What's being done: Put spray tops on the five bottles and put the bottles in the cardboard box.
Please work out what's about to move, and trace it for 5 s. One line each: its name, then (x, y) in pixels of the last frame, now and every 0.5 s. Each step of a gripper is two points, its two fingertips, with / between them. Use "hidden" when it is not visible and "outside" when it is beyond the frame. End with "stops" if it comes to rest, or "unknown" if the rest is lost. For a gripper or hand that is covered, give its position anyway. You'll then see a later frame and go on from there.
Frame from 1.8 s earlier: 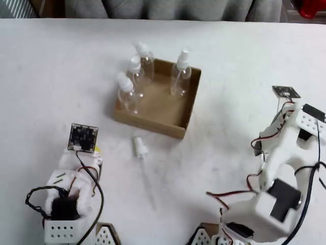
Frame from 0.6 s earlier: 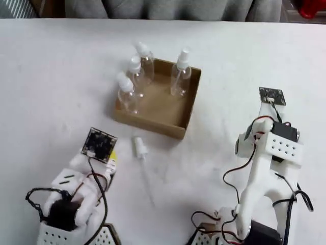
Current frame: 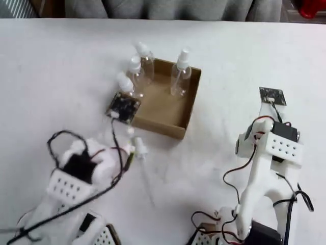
white spray top with tube: (143, 157) (141, 157) (140, 156) (138, 156) (136, 156) hidden hidden (77, 111) (73, 100) (38, 55) (64, 36)
clear plastic bottle: hidden hidden hidden hidden hidden hidden (236, 96) (199, 89) (178, 99) (163, 110) (155, 117)
left gripper: (127, 146)/(133, 149) (130, 144)/(140, 144) (132, 142)/(147, 139) (134, 142)/(149, 138) (136, 143)/(147, 140) (123, 137)/(133, 136) (101, 125)/(111, 124) (75, 109)/(87, 108) (67, 95)/(83, 89) (27, 52)/(51, 43) (51, 29)/(79, 22)
right gripper: (246, 134)/(266, 136) (245, 134)/(265, 136) (244, 134)/(263, 136) (243, 134)/(263, 136) (243, 135)/(263, 137) (239, 120)/(262, 119) (221, 98)/(248, 97) (183, 88)/(213, 85) (162, 99)/(195, 94) (148, 110)/(178, 100) (141, 119)/(168, 106)

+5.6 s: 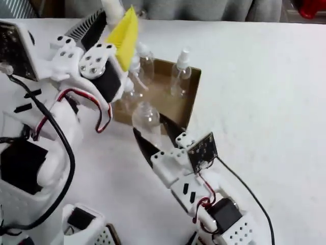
white spray top with tube: (118, 22) (122, 45) (128, 65) (134, 83) (140, 101) (142, 106) (146, 102) (149, 98) (154, 95) (179, 86) (173, 82)
clear plastic bottle: (147, 124) (147, 125) (148, 125) (148, 126) (149, 126) (150, 127) (150, 126) (150, 125) (155, 124) (176, 114) (167, 111)
left gripper: (103, 9)/(132, 6) (111, 32)/(137, 31) (118, 53)/(142, 54) (125, 73)/(147, 74) (131, 93)/(152, 95) (133, 98)/(155, 100) (134, 101)/(163, 111) (134, 105)/(171, 121) (123, 116)/(159, 134) (125, 118)/(130, 120) (146, 136)/(150, 139)
right gripper: (133, 127)/(159, 113) (133, 127)/(159, 113) (134, 128)/(159, 113) (134, 130)/(158, 115) (134, 132)/(158, 116) (135, 132)/(159, 116) (136, 129)/(161, 115) (137, 126)/(162, 113) (141, 123)/(168, 111) (162, 111)/(191, 105) (155, 107)/(183, 103)

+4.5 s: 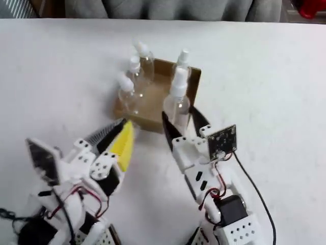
white spray top with tube: (179, 86) (173, 82) (171, 80) (178, 89) (184, 93) (186, 90) (185, 83) (185, 76) (181, 74) stops
clear plastic bottle: (176, 114) (167, 111) (161, 109) (161, 112) (163, 114) (168, 109) (172, 102) (175, 95) stops
left gripper: (125, 118)/(130, 120) (146, 136)/(150, 139) (162, 149)/(166, 152) (160, 141)/(163, 145) (154, 134)/(158, 137) (138, 132)/(141, 134) (114, 137)/(118, 137) (91, 141)/(95, 141) (89, 144)/(93, 144) (92, 147)/(96, 148) (92, 147)/(96, 148)
right gripper: (162, 111)/(191, 105) (155, 107)/(183, 103) (149, 105)/(177, 102) (152, 109)/(180, 106) (156, 109)/(184, 108) (160, 104)/(189, 104) (162, 97)/(190, 96) (165, 89)/(192, 88) (164, 89)/(189, 88) stops

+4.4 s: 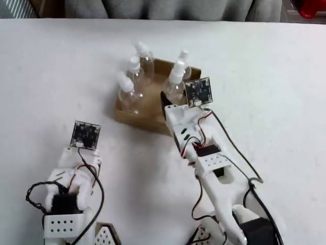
white spray top with tube: (177, 74) (179, 73) (181, 73) (183, 72) (182, 76) (182, 77) (182, 77) (184, 77) (184, 77) stops
clear plastic bottle: (173, 95) (175, 95) (177, 94) (179, 93) (179, 96) stops
right gripper: (162, 91)/(187, 89) (164, 90)/(189, 89) (166, 89)/(191, 88) (168, 88)/(193, 88) (167, 92)/(191, 90) (167, 92)/(191, 91) (168, 92)/(191, 91) (170, 91)/(192, 91) (170, 92)/(194, 90) (167, 93)/(200, 89) (169, 93)/(207, 88)

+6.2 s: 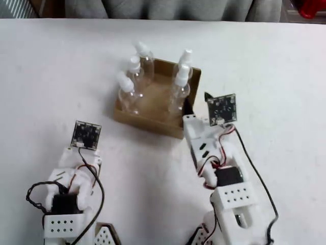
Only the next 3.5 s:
left gripper: (92, 147)/(96, 148) (92, 147)/(96, 148) (92, 147)/(96, 148) (92, 147)/(96, 148) (103, 154)/(107, 155) stops
right gripper: (186, 97)/(205, 92) (197, 115)/(210, 113) (209, 133)/(214, 134) (207, 159)/(213, 160) (205, 169)/(211, 170) stops

